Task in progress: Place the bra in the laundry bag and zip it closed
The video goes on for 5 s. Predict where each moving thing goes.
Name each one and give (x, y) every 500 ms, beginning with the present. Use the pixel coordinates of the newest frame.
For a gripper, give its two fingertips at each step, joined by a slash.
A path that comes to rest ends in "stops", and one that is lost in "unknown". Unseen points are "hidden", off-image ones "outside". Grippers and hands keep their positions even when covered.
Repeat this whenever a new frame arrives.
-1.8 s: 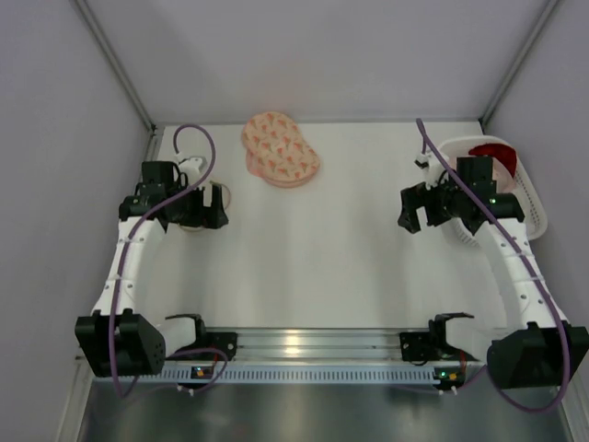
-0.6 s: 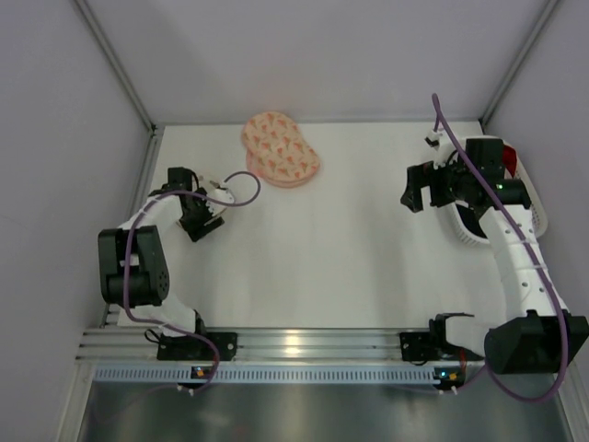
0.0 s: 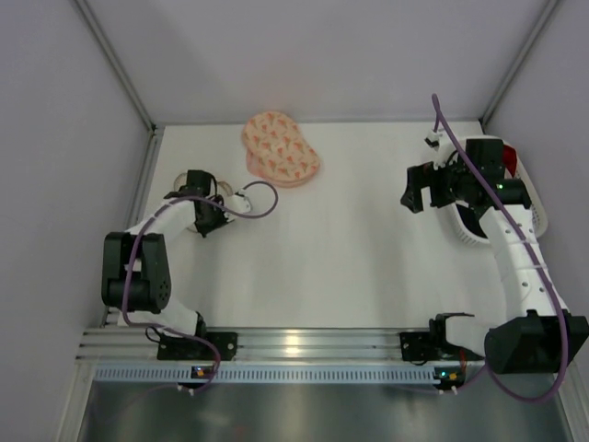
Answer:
white mesh laundry bag: (203, 202) (269, 204) (318, 230) (309, 213) (296, 215) (296, 215) (297, 215) (302, 209) (309, 208) (319, 211) (324, 212)
robot's left gripper: (212, 229)/(212, 229) (276, 220)/(276, 220) (315, 210)/(315, 210) (281, 187)/(281, 180) (235, 198)/(243, 191) (235, 214)/(247, 209) (245, 214)/(255, 211) (256, 210)/(256, 210) (249, 183)/(249, 183) (260, 211)/(260, 211) (264, 204)/(267, 202)
robot's right gripper: (403, 201)/(432, 190) (402, 204)/(429, 194) (393, 218)/(416, 208) (387, 223)/(407, 216) (384, 220)/(404, 216) (344, 213)/(355, 214) (331, 224)/(337, 225) (340, 220)/(340, 220) (360, 204)/(361, 204) (367, 209)/(368, 208) (372, 190)/(386, 182)

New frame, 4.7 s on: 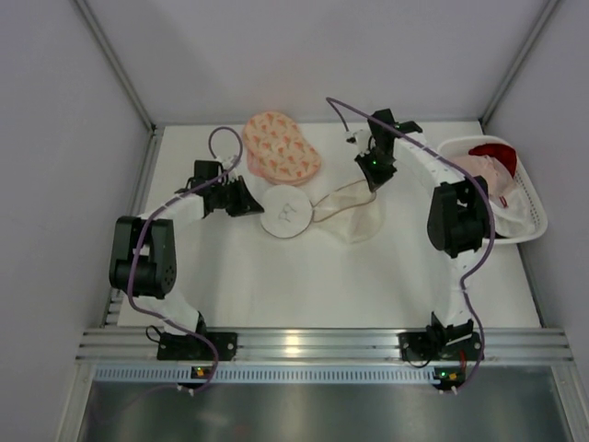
white plastic basket: (491, 189) (491, 189) (491, 189) (491, 189) (491, 189) (491, 189) (490, 188) (490, 185) (489, 182) (489, 178) (489, 177)
pale pink garment: (479, 178) (479, 178) (479, 178) (477, 178) (475, 178) (474, 178) (472, 177) (470, 173) (468, 169) (466, 166) (466, 164)
red garment: (495, 158) (495, 158) (495, 158) (495, 158) (494, 158) (494, 158) (492, 158) (488, 155) (484, 152) (480, 149) (479, 147)
black garment: (480, 218) (480, 218) (480, 218) (480, 218) (480, 218) (480, 218) (479, 217) (479, 213) (478, 209) (478, 205) (478, 203)
robot's left gripper: (263, 210)/(263, 210) (261, 197)/(267, 196) (276, 212)/(281, 212) (275, 216)/(280, 215) (271, 200)/(288, 199) (251, 173)/(275, 183) (249, 184)/(272, 198) stops
robot's right gripper: (372, 191)/(374, 190) (371, 187)/(380, 182) (341, 193)/(346, 190) (346, 240)/(365, 225) (342, 210)/(363, 192) (427, 171)/(459, 163) (493, 210)/(508, 208) (467, 238)/(477, 237) (465, 231)/(479, 230) (467, 210)/(480, 210) (473, 196)/(486, 195)

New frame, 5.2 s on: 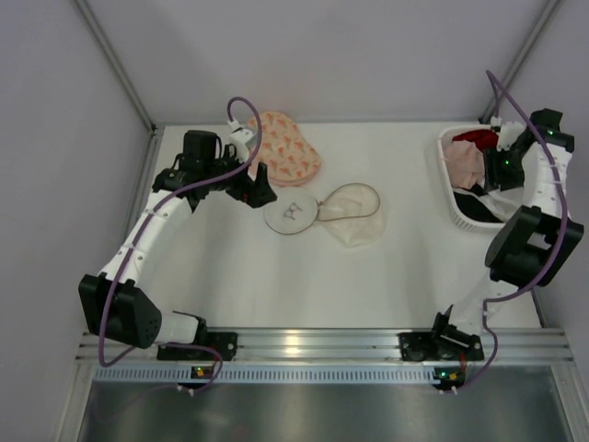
white bra: (505, 197) (504, 197) (508, 193) (503, 189) (462, 188) (420, 188) (347, 239) (308, 268) (296, 282) stops
robot's left gripper: (254, 183)/(276, 197) (254, 184)/(276, 197) (254, 184)/(276, 197) (254, 184)/(276, 197) (253, 180)/(276, 191) (240, 174)/(264, 178) (226, 177)/(251, 181) (222, 194)/(247, 202) (233, 222)/(249, 233) (265, 235)/(279, 245) (286, 238)/(299, 245)
robot's right gripper: (485, 192)/(499, 190) (494, 203)/(507, 201) (507, 196)/(507, 196) (533, 169)/(533, 169) (562, 126)/(562, 126) (469, 136)/(469, 136) (355, 206)/(355, 206) (305, 254)/(305, 253) (320, 262)/(324, 249) (341, 257)/(348, 253) (329, 263)/(337, 260)

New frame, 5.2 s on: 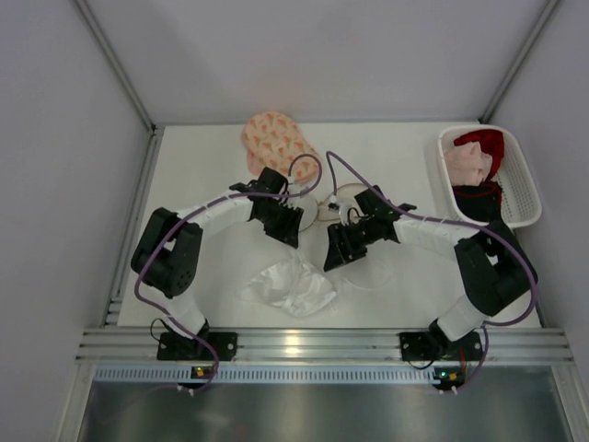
white bra: (294, 285) (293, 282) (295, 266) (296, 270) (299, 280) (300, 285) (300, 285) (297, 265) (302, 264) (301, 276) (303, 280)
robot's left gripper: (290, 243)/(298, 246) (287, 235)/(287, 235) (271, 229)/(271, 229) (253, 246)/(253, 246) (234, 292)/(231, 307) (253, 260)/(255, 276) (267, 267)/(269, 277) (265, 246)/(265, 246) (264, 256)/(265, 261) (271, 275)/(269, 297) (255, 267)/(260, 282)
robot's right gripper: (324, 269)/(335, 266) (322, 278)/(332, 275) (320, 274)/(320, 274) (344, 263)/(344, 263) (349, 272)/(349, 272) (351, 273)/(352, 273) (352, 273)/(352, 273) (350, 268)/(350, 268) (349, 253)/(349, 253) (351, 266)/(352, 266) (344, 276)/(344, 276)

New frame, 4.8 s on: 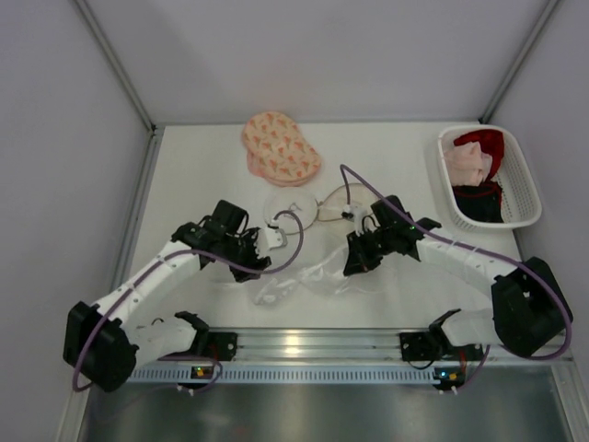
white bra: (303, 279) (303, 280) (300, 275) (295, 267) (285, 262) stops
robot's left gripper: (256, 262)/(260, 278) (256, 276)/(260, 294) (253, 278)/(253, 278) (240, 252)/(242, 266) (206, 231)/(218, 241) (197, 236)/(207, 237) (207, 213)/(207, 213) (254, 253)/(259, 261) (253, 232)/(265, 249) (255, 220)/(269, 236) (251, 216)/(267, 231)
robot's right gripper: (345, 273)/(345, 273) (345, 275)/(345, 275) (346, 273)/(346, 273) (337, 262)/(347, 256) (361, 264)/(371, 259) (358, 267)/(369, 262) (358, 266)/(369, 262) (359, 266)/(367, 263) (353, 261)/(357, 257) (344, 277)/(344, 267) (350, 283)/(347, 274)

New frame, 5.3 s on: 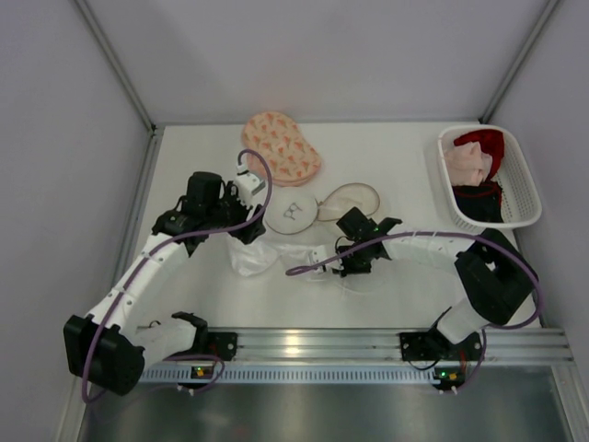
robot's left gripper: (248, 215)/(265, 230) (247, 214)/(265, 230) (243, 223)/(262, 237) (233, 222)/(255, 234) (232, 221)/(254, 233) (229, 220)/(251, 231) (229, 219)/(251, 231) (227, 217)/(248, 229) (226, 229)/(246, 240) (216, 225)/(238, 230) (195, 225)/(216, 219)
robot's right gripper: (349, 272)/(349, 272) (348, 249)/(348, 249) (326, 257)/(326, 257) (316, 264)/(320, 257) (380, 279)/(384, 271) (382, 283)/(387, 274) (373, 281)/(379, 270) (380, 270)/(380, 270) (383, 236)/(383, 236) (312, 227)/(312, 227) (254, 237)/(254, 237)

